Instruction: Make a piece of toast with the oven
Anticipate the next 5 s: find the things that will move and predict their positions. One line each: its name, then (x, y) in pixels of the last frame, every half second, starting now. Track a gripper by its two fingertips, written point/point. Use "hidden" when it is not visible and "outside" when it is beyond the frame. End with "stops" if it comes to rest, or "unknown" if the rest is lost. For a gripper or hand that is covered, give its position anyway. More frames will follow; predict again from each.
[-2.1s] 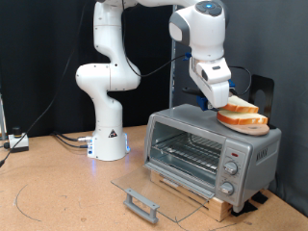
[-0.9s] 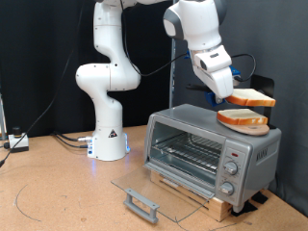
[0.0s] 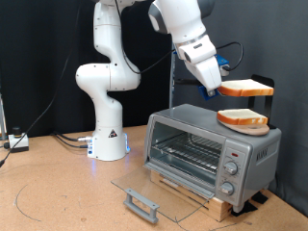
slice of bread: (245, 88) (219, 87) (200, 88) (173, 92) (152, 99) (147, 112) (152, 140) (163, 147) (175, 142) (177, 146) (174, 150)
black spatula with blue grip block: (210, 90) (184, 90) (165, 91) (138, 96) (116, 103) (110, 116) (117, 144) (132, 152) (149, 145) (157, 145) (151, 150)
gripper: (210, 94)/(205, 89) (183, 95)/(178, 90) (166, 97)/(161, 92) (141, 101)/(136, 96) (108, 110)/(106, 104) (112, 119)/(109, 114) (117, 150)/(113, 144) (132, 160)/(127, 154) (152, 150)/(144, 146) (159, 148)/(150, 145) (152, 156)/(143, 151)

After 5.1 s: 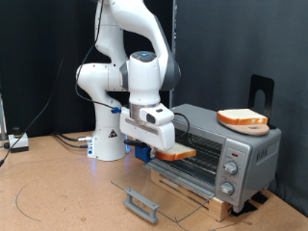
slice of bread: (174, 151) (171, 150) (172, 146) (181, 143) (192, 142) (192, 144) (192, 147) stops
black spatula with blue grip block: (150, 151) (143, 151) (144, 146) (154, 143) (165, 142) (153, 145) (142, 148) (131, 138) (129, 128) (134, 115) (143, 98)
gripper: (151, 156)/(141, 152) (143, 156)/(134, 152) (144, 150)/(134, 146) (155, 147)/(146, 143) (171, 144)/(162, 140) (163, 149)/(154, 145) (143, 154)/(135, 149) (132, 145)/(125, 141) (128, 134)/(122, 130) (139, 115)/(130, 114) (146, 102)/(137, 102)

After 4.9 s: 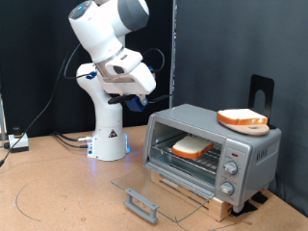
black spatula with blue grip block: (139, 101) (161, 88) (177, 84) (182, 87) (182, 102) (186, 104) (186, 107) stops
gripper: (142, 104)/(134, 103) (166, 90)/(156, 91) (181, 85)/(170, 85) (186, 87)/(175, 86) (187, 104)/(177, 103) (191, 104)/(181, 104) (197, 101)/(178, 102) (199, 84)/(178, 91) (195, 79)/(174, 87) (171, 88)/(152, 95) (146, 94)/(129, 98)

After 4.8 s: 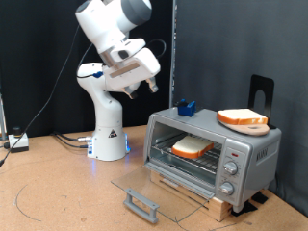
gripper: (154, 92)/(137, 97) (144, 98)/(131, 98) (136, 107)/(132, 100) (144, 101)/(148, 84) (143, 97)/(152, 75) (106, 113)/(124, 94) (103, 121)/(122, 101) (94, 138)/(112, 115) (80, 161)/(103, 140) (99, 144)/(113, 121) (105, 156)/(119, 133)

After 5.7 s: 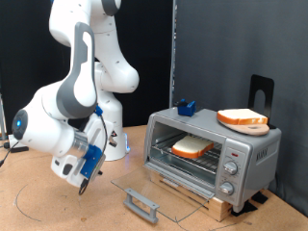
glass oven door with gray handle: (160, 193) (160, 191) (160, 189) (161, 187) (168, 174) (175, 162) (180, 153) (182, 152) stops
gripper: (101, 171)/(114, 147) (106, 185)/(119, 162) (120, 186)/(132, 164) (128, 177)/(138, 155) (130, 154)/(135, 130) (140, 137)/(143, 113) (155, 127)/(159, 103) (156, 126)/(161, 102) (139, 133)/(148, 110) (134, 137)/(143, 113) (123, 147)/(134, 121)

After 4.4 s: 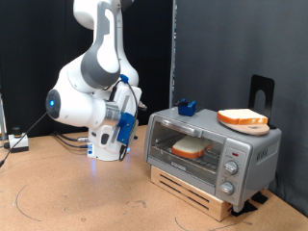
gripper: (136, 136)/(144, 111) (124, 145)/(135, 120) (129, 148)/(138, 121) (148, 157)/(158, 130) (159, 162)/(170, 136) (175, 171)/(179, 141) (182, 181)/(185, 150) (187, 197)/(188, 167) (208, 202)/(209, 174) (218, 205)/(219, 177) (223, 203)/(224, 176)

